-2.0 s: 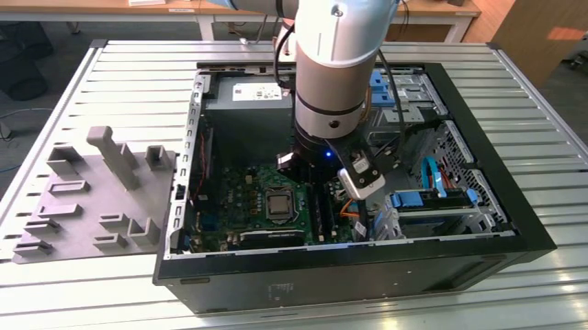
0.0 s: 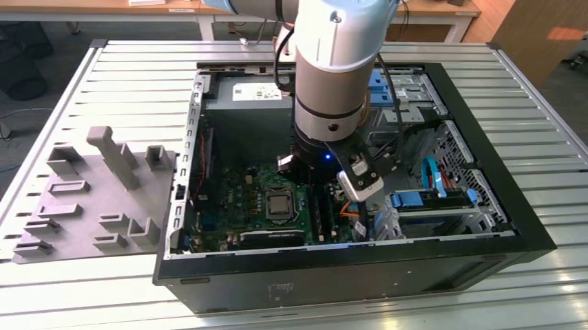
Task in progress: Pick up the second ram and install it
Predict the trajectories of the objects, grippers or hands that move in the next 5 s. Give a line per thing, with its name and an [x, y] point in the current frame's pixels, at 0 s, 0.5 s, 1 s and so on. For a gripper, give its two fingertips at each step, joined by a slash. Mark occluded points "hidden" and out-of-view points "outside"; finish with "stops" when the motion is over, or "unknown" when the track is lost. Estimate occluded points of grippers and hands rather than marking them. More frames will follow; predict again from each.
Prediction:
robot gripper: [308, 196]/[313, 196] [306, 197]/[316, 197] [305, 197]/[317, 197] [304, 195]/[318, 195] [306, 188]/[320, 188] [306, 187]/[321, 187] [307, 186]/[319, 186] stops

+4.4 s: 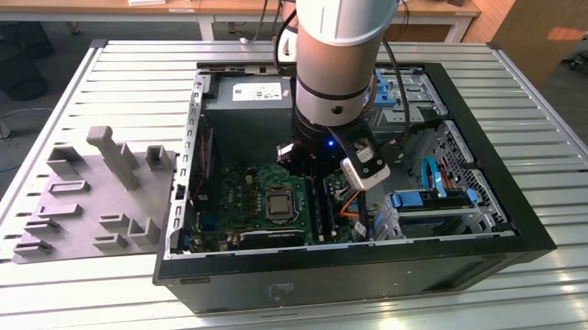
robot gripper: [311, 186]/[315, 186] [311, 186]/[315, 186] [310, 183]/[315, 183] [309, 178]/[314, 178] [308, 173]/[313, 173] [308, 168]/[312, 168] stops

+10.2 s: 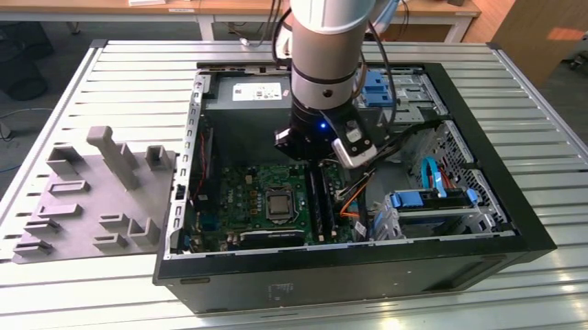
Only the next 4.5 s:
robot gripper: [306, 170]/[311, 170] [307, 175]/[311, 175] [307, 180]/[312, 180] [308, 184]/[312, 184] [309, 190]/[313, 190] [309, 196]/[314, 196] [310, 201]/[315, 201] [311, 206]/[315, 206] [311, 210]/[316, 210] [312, 215]/[317, 215]

